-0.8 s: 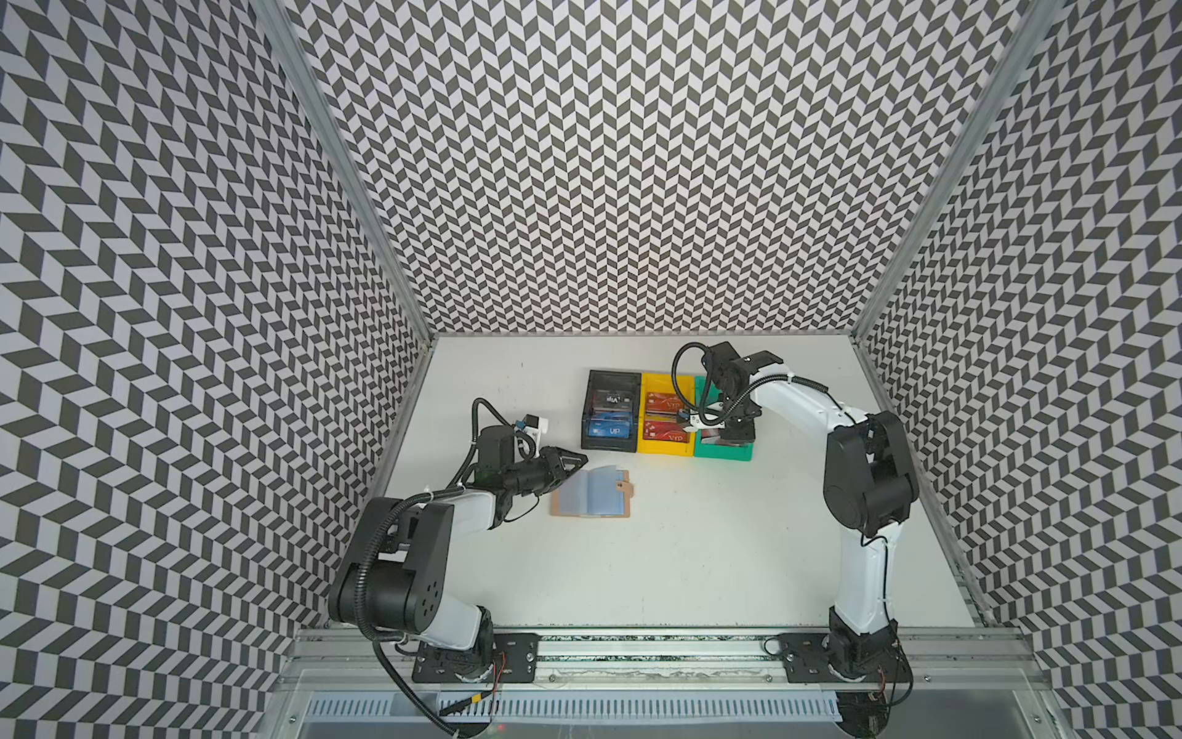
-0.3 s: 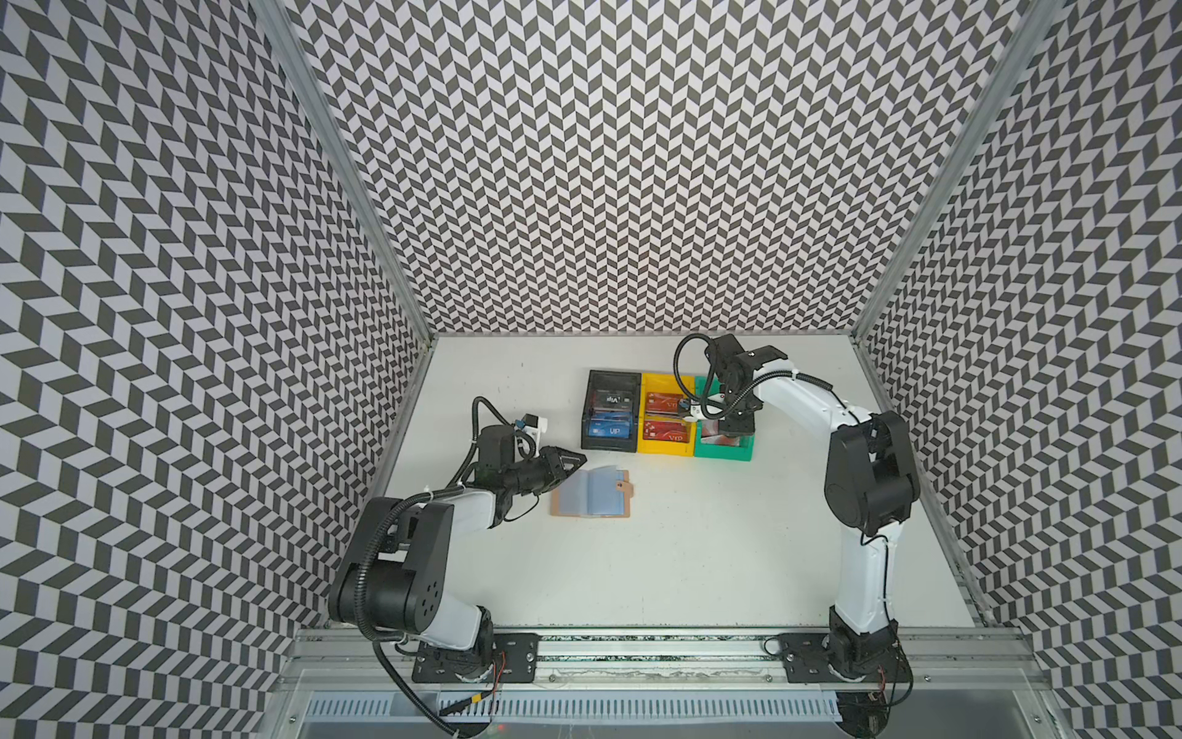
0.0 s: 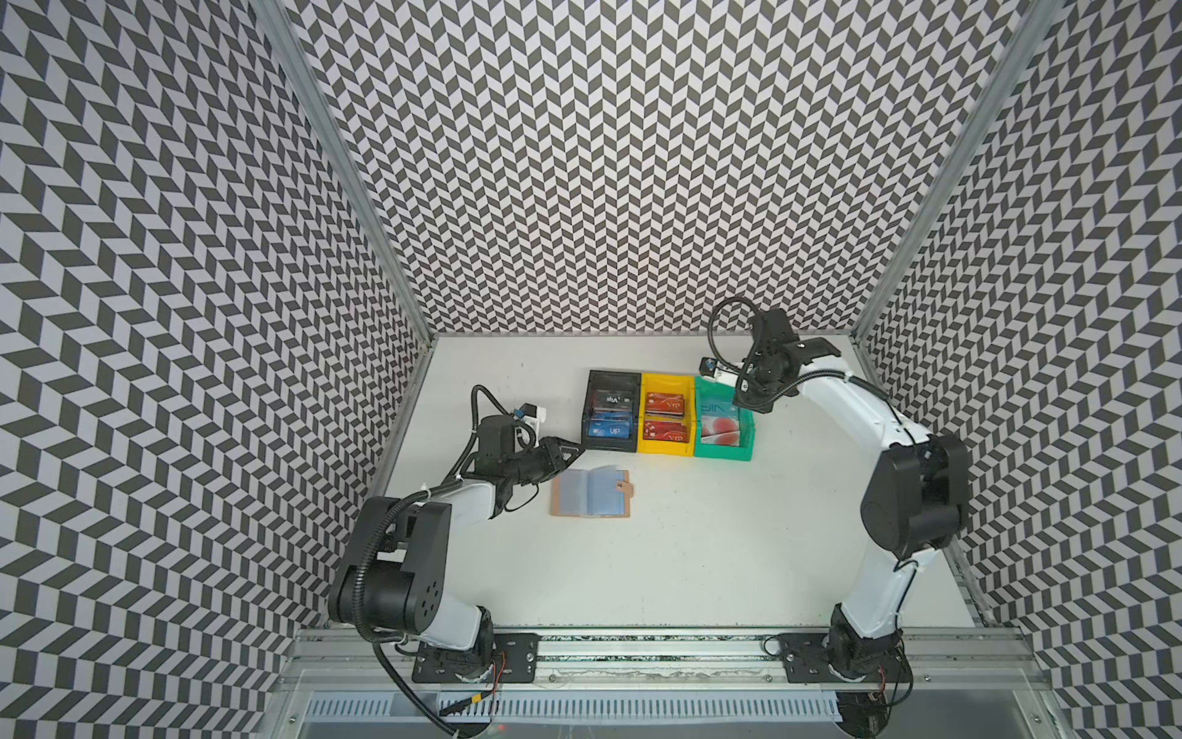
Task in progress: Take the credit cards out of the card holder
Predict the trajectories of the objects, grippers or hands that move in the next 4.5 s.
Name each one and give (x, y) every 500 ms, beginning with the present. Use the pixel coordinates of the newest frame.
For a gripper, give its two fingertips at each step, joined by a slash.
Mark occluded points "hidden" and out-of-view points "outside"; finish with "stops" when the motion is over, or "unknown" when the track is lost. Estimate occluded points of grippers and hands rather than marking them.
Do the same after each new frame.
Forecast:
robot's left gripper: (578, 452)/(584, 448) (577, 454)/(583, 450) (570, 452)/(577, 448) (532, 425)/(546, 420) (484, 419)/(504, 412) (476, 425)/(498, 421) (482, 428)/(510, 427) (475, 422)/(520, 421) stops
robot's right gripper: (737, 405)/(743, 382) (729, 435)/(731, 422) (717, 438)/(719, 428) (728, 435)/(736, 425) (746, 438)/(757, 430) (755, 425)/(768, 419) (769, 428)/(783, 423) (775, 427)/(795, 423) (764, 428)/(808, 419) (764, 427)/(808, 418)

